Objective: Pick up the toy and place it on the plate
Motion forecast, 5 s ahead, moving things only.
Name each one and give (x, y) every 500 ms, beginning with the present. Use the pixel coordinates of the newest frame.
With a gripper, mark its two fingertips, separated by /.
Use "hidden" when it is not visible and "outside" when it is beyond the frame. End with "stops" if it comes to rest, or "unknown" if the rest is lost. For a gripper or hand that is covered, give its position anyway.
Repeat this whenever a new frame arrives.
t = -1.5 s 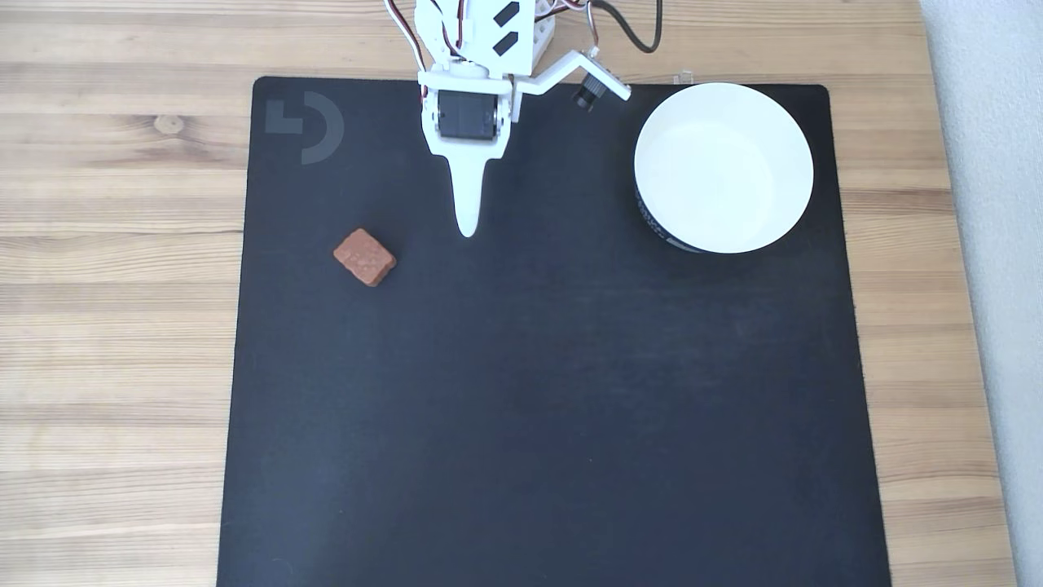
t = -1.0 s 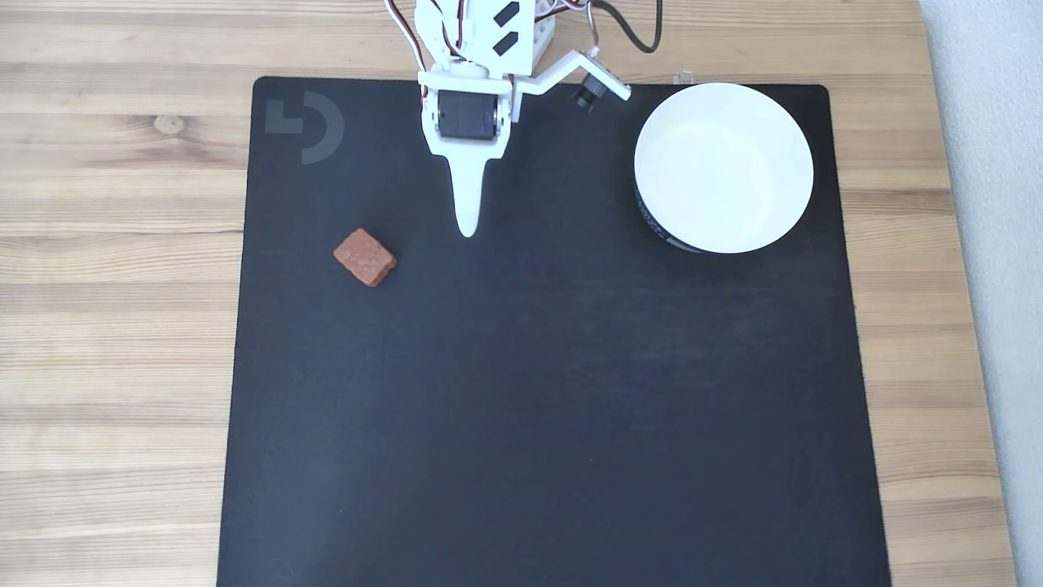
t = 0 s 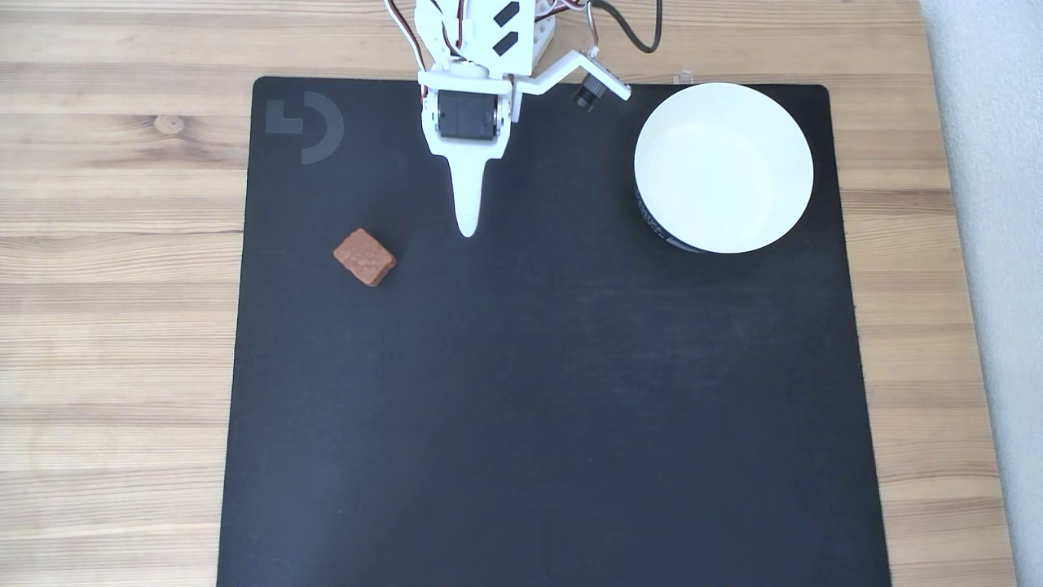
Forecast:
gripper: (467, 236)/(467, 236) (467, 236)/(467, 236) (467, 236)/(467, 236) (468, 236)/(468, 236) (470, 235)/(470, 235) (457, 223)/(457, 223) (398, 297)/(398, 297) (275, 263)/(275, 263) (317, 272)/(317, 272) (336, 260)/(336, 260) (358, 234)/(358, 234)

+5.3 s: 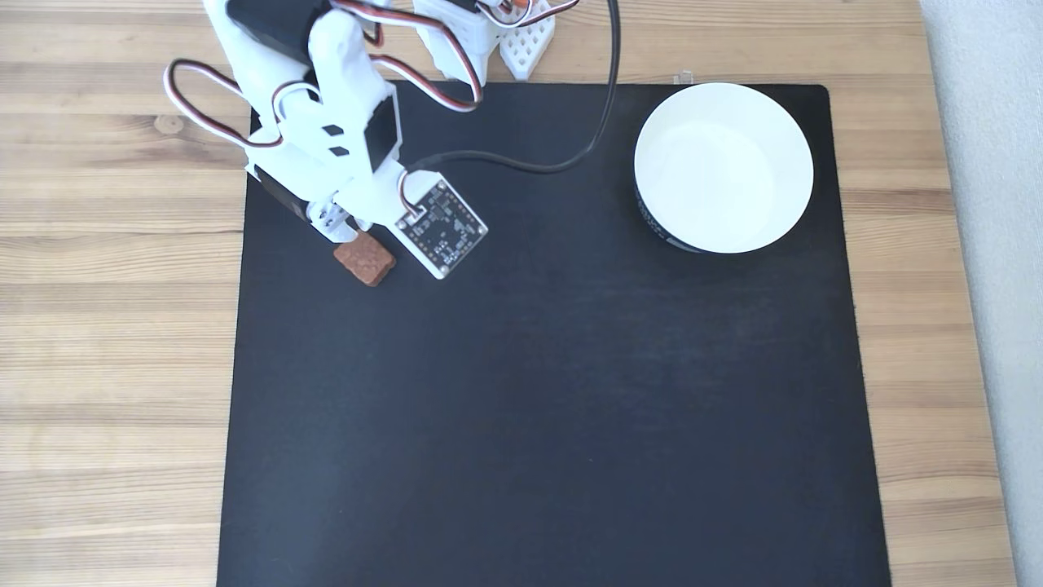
gripper: (358, 233)/(358, 233) (371, 218)/(314, 256) (371, 218)/(313, 256) (380, 208)/(316, 233) (380, 208)/(316, 233) (384, 216)/(322, 245) (386, 216)/(324, 247) (397, 222)/(342, 254) (399, 236)/(349, 267) (392, 246)/(360, 265) (391, 253)/(379, 261)

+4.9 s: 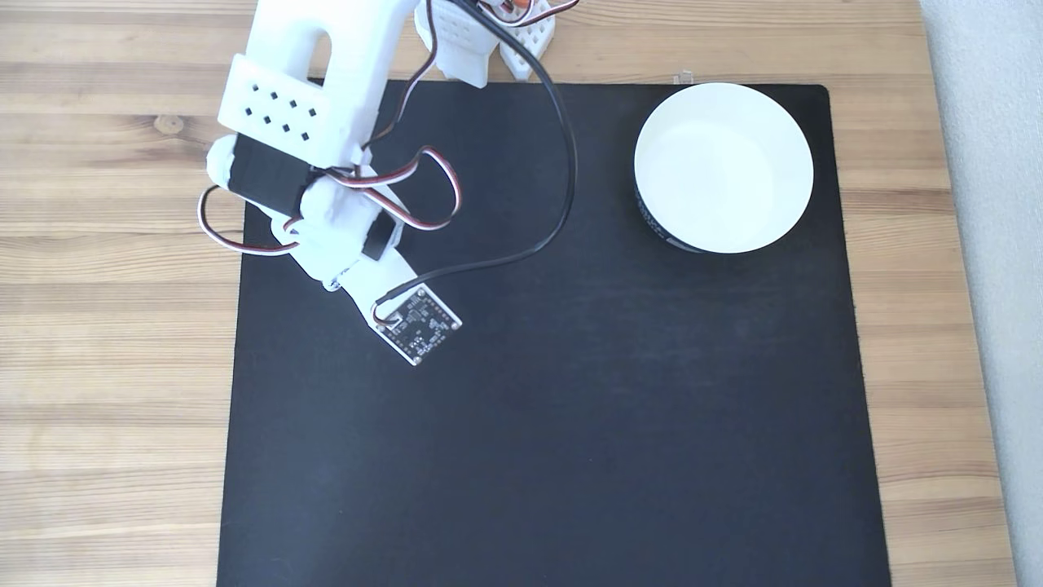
brown toy block: hidden hidden (727, 218) (730, 216) (735, 211) (740, 206) stops
gripper: (392, 247)/(380, 254) (432, 309)/(419, 321) (688, 259)/(688, 273) (743, 178)/(745, 189) (687, 167)/(688, 176) (702, 148)/(708, 168) (681, 182)/(682, 201) (538, 256)/(538, 256) (481, 253)/(481, 254) (482, 244)/(482, 244) (483, 237)/(483, 237)

